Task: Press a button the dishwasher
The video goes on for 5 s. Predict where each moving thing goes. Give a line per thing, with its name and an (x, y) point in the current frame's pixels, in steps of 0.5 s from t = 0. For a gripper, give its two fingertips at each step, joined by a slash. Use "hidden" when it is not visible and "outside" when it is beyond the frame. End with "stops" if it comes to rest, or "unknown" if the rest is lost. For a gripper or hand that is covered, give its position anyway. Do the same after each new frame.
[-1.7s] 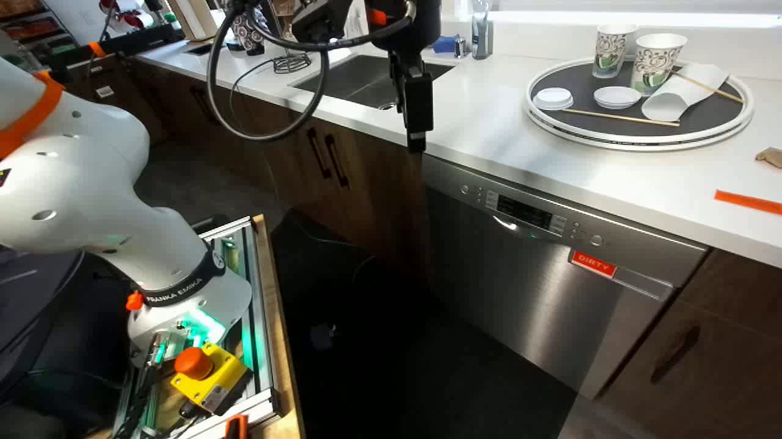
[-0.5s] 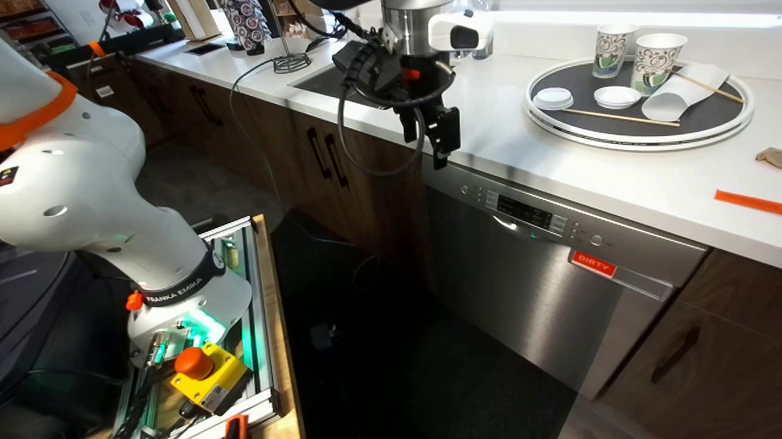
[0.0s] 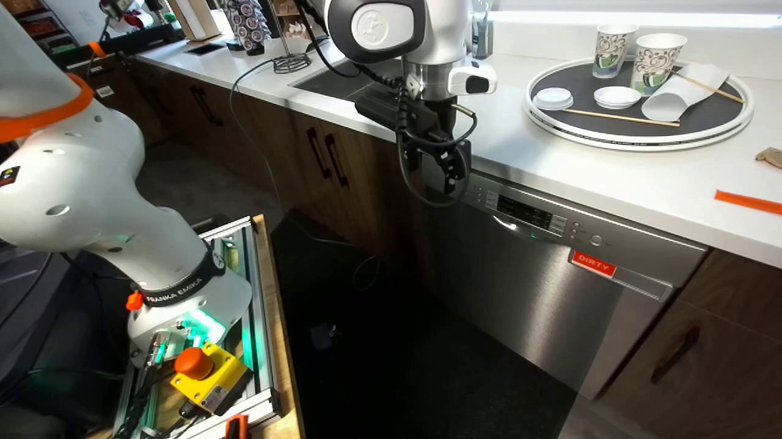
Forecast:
gripper: (449, 192)/(414, 172) (450, 193)/(415, 174) (459, 210)/(423, 195) (464, 226)/(430, 210) (473, 223)/(441, 207) (474, 218)/(457, 209) (470, 206)/(470, 206) stops

